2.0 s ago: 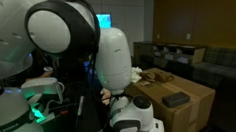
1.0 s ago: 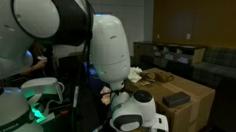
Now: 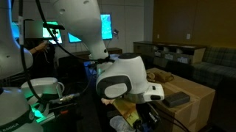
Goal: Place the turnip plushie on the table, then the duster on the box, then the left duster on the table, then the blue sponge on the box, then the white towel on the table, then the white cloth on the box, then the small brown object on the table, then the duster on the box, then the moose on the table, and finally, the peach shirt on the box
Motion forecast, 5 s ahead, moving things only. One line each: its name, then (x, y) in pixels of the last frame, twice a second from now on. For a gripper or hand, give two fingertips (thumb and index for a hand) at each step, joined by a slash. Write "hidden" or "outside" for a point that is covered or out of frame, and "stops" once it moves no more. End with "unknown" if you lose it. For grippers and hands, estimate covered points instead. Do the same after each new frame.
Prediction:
blue sponge: hidden (148, 98) (152, 84) (157, 88) (162, 92) (165, 92) (166, 92) stops
human hand: (44, 43)/(48, 44) (54, 42)/(57, 43) (59, 43)/(62, 44) (61, 45)/(65, 47) (63, 48)/(67, 49) (64, 48)/(68, 49) (62, 44)/(66, 45) (59, 42)/(63, 43) (58, 41)/(61, 42) (61, 40)/(64, 40) (63, 38)/(66, 40)
gripper: (150, 127)/(146, 124) (154, 98)/(150, 96) (156, 84)/(152, 83) (161, 86)/(157, 85) (167, 93)/(163, 92) (169, 93)/(166, 91) (176, 91)/(164, 87) (181, 84)/(165, 81) (180, 76)/(164, 75) (174, 70)/(160, 69) (167, 67)/(154, 67)

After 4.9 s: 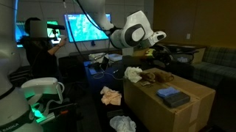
white towel: (133, 74) (133, 74) (133, 74) (133, 74) (133, 74) (133, 74) (133, 74) (134, 75) (135, 75) (135, 74) (134, 69)
human hand: (63, 39)/(66, 40) (64, 38)/(67, 39) (60, 39)/(63, 40) (60, 41)/(63, 42) (62, 43)/(65, 44) (63, 45)/(66, 46) (64, 46)/(67, 47) (64, 45)/(67, 46) (64, 43)/(67, 45) (63, 40)/(66, 41) (61, 34)/(64, 35)
gripper: (168, 67)/(155, 67) (163, 65)/(150, 65) (151, 64)/(140, 63) (140, 67)/(129, 66) (134, 67)/(124, 67) (134, 67)/(124, 68) (132, 70)/(122, 70) (135, 72)/(125, 72) (136, 73)/(130, 74) (133, 72)/(132, 72) (133, 64)/(132, 64)

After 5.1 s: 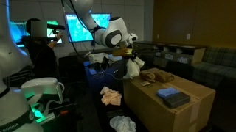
white towel: (134, 68) (134, 65) (135, 71) (136, 82) (136, 101) (136, 120) (135, 129) (134, 131) (137, 131) stops
human hand: (60, 33)/(63, 34) (52, 31)/(55, 32) (48, 36)/(51, 37) (45, 43)/(49, 43) (47, 49)/(51, 50) (48, 56)/(52, 57) (48, 58)/(52, 60) (47, 60)/(51, 61) (47, 55)/(51, 56) (46, 54)/(50, 55) (48, 57)/(52, 58)
gripper: (133, 62)/(132, 62) (134, 57)/(133, 57) (138, 57)/(136, 56) (139, 70)/(137, 69) (140, 94)/(138, 93) (139, 114)/(137, 112) (136, 123)/(135, 122) (134, 128)/(133, 126) (140, 130)/(133, 124) (146, 123)/(134, 113) (130, 117)/(121, 108)

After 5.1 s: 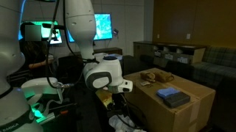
white cloth with red print: (122, 124) (122, 124) (122, 124) (123, 124) (123, 125) (123, 124) (121, 122) (117, 112) (121, 94) (134, 76) (149, 67)
human hand: (49, 59)/(53, 60) (52, 62)/(56, 64) (53, 65)/(57, 66) (52, 67)/(56, 68) (51, 66)/(54, 67) (49, 62)/(53, 63) (48, 54)/(52, 55) (47, 46)/(51, 47) (49, 41)/(53, 42) (59, 40)/(62, 41) (68, 42)/(72, 43)
gripper: (126, 116)/(117, 107) (118, 117)/(111, 108) (118, 120)/(112, 111) (123, 126)/(117, 116) (126, 131)/(120, 122) (123, 128)/(121, 125) (121, 121)/(120, 120) (117, 110)/(117, 109) (121, 92)/(120, 92) (135, 74)/(134, 73) (149, 65)/(149, 65)

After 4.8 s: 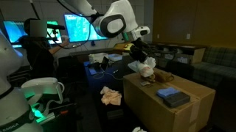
white cloth with red print: (143, 66) (157, 67) (169, 76) (174, 78) (176, 81) stops
human hand: (66, 40)/(69, 41) (71, 45)/(75, 46) (72, 47)/(76, 48) (70, 46)/(74, 47) (67, 41)/(70, 42) (61, 39)/(65, 41) (61, 43)/(65, 43) (64, 46)/(68, 47) (66, 47)/(70, 48) (67, 48)/(71, 49) (68, 49)/(72, 50)
gripper: (143, 66)/(143, 66) (158, 67)/(157, 67) (169, 75)/(168, 74) (175, 76)/(173, 76) (183, 75)/(174, 73) (182, 72)/(169, 71) (165, 73)/(154, 72) (151, 76)/(141, 74) (149, 82)/(139, 79) (148, 84)/(138, 80) (148, 84)/(138, 81)

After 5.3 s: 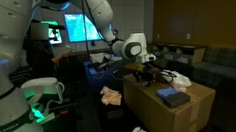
small brown object: (145, 84) (145, 83) (145, 82) (145, 81) (141, 79) (134, 85) (126, 96) (117, 106) (116, 113) (117, 119) (118, 125)
human hand: (69, 50)/(72, 51) (68, 48)/(72, 49) (67, 47)/(71, 48) (63, 43)/(66, 44) (54, 42)/(58, 44) (51, 47)/(55, 48) (51, 53)/(55, 54) (52, 60)/(56, 61) stops
gripper: (149, 85)/(139, 82) (150, 85)/(141, 82) (146, 84)/(144, 83) (145, 83)/(144, 83) (143, 80)/(142, 80) (133, 84)/(132, 84) (120, 95)/(120, 95) (117, 107)/(116, 106) (115, 118)/(115, 117) (117, 119)/(117, 118) (120, 120)/(117, 114)

